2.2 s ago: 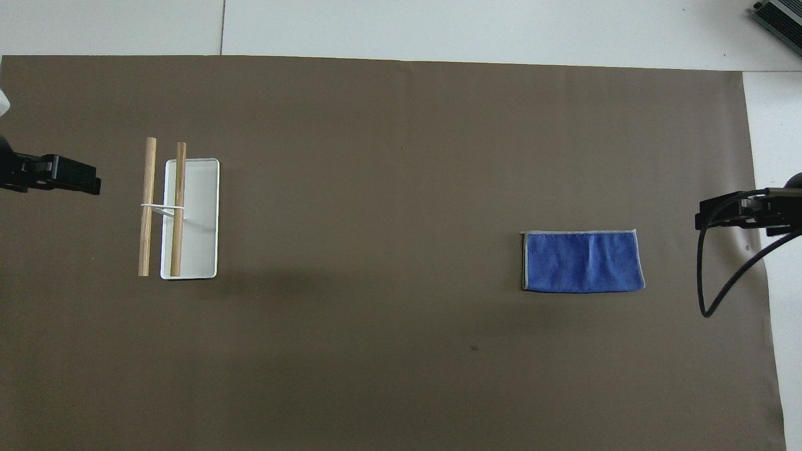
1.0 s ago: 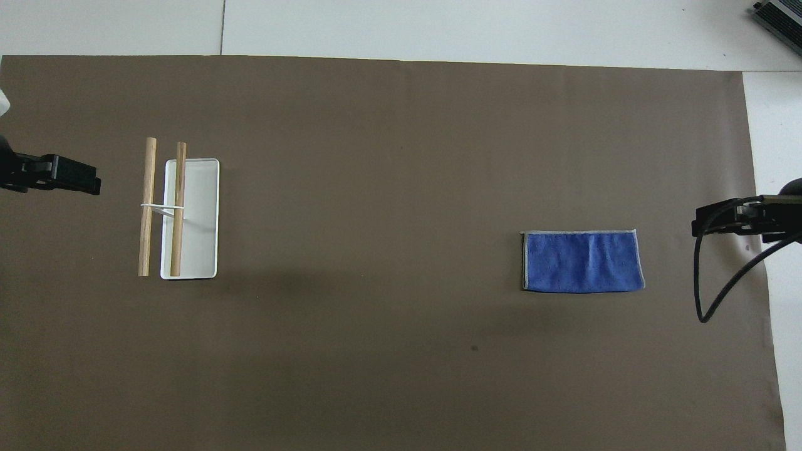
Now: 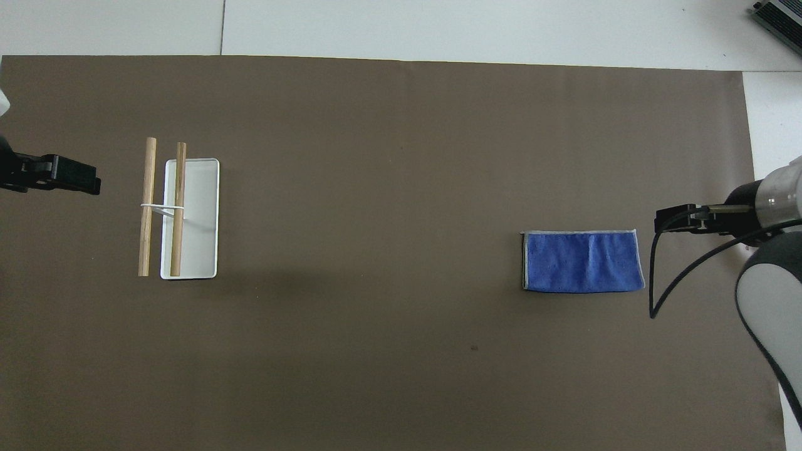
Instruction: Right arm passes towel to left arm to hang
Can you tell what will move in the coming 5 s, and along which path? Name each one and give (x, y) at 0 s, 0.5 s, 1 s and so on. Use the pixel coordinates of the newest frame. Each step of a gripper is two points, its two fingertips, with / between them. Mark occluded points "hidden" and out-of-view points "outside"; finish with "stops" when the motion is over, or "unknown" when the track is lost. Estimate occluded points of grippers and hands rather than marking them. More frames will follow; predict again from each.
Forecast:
blue towel: (584, 262) (584, 262) (584, 262) (584, 262) (584, 262) (578, 258) (572, 239) (574, 203) (544, 169) (509, 147) (437, 144)
robot's left gripper: (92, 185)/(23, 184) (92, 185)/(23, 184) (92, 185)/(23, 184) (92, 185)/(23, 184) (92, 185)/(23, 184) (92, 185)/(23, 184) (92, 185)/(24, 184) (92, 185)/(23, 184) (137, 182)/(73, 185) (270, 140)/(229, 184) (343, 130)/(325, 187)
robot's right gripper: (718, 226)/(658, 224) (641, 240)/(592, 241) (623, 256)/(579, 259) (625, 264)/(583, 266) (619, 270)/(579, 272) (598, 268)/(584, 268) (596, 247)/(593, 247) (588, 211)/(585, 211) (555, 175)/(553, 173) (508, 147)/(508, 143) (442, 147)/(442, 142)

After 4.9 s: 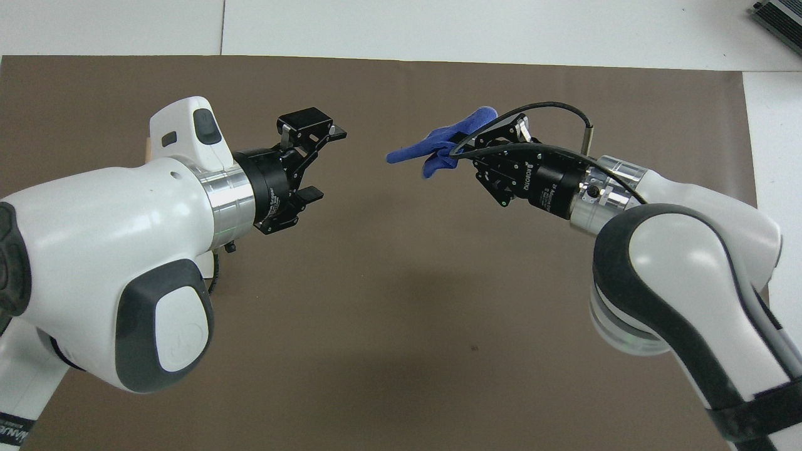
blue towel: (445, 142) (415, 152) (401, 156) (401, 154) (400, 153) (309, 145) (211, 142) (188, 146) (172, 172) (158, 181) (164, 193)
robot's left gripper: (336, 131)/(316, 187) (366, 123)/(356, 178) (362, 112)/(357, 159) (363, 134)/(363, 135) (340, 126)/(340, 127) (262, 110)/(262, 111) (169, 116)/(169, 118) (142, 129)/(142, 130) (113, 145)/(113, 146) (97, 177)/(97, 178) (111, 205)/(111, 206)
robot's right gripper: (451, 144)/(451, 139) (423, 153)/(423, 148) (408, 158)/(409, 153) (408, 158)/(409, 153) (430, 161)/(433, 134) (508, 154)/(497, 116) (567, 139)/(530, 124) (647, 146)/(597, 148) (741, 185)/(676, 181) (777, 217)/(709, 199) (783, 220)/(714, 205)

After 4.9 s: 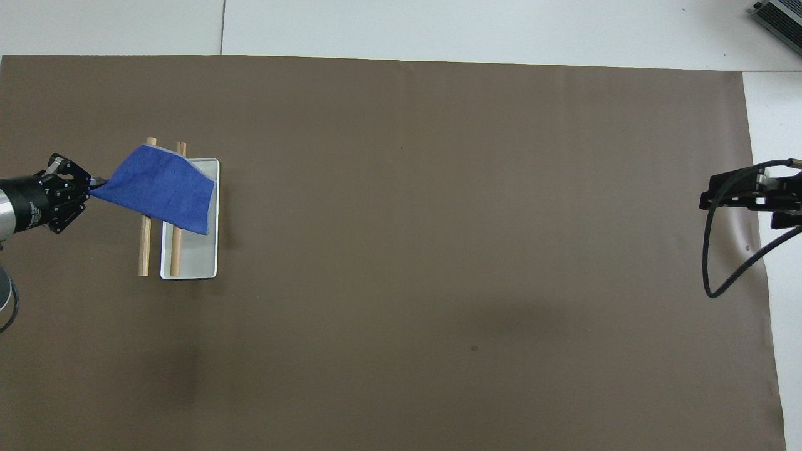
blue towel: (160, 188) (172, 204) stops
robot's left gripper: (107, 197)/(107, 198) (120, 220)/(120, 221) (121, 206)/(114, 237) (109, 206)/(88, 242) (56, 187)/(19, 223) (42, 190)/outside (98, 198)/(34, 216) (104, 201)/(38, 214) (94, 194)/(26, 204) stops

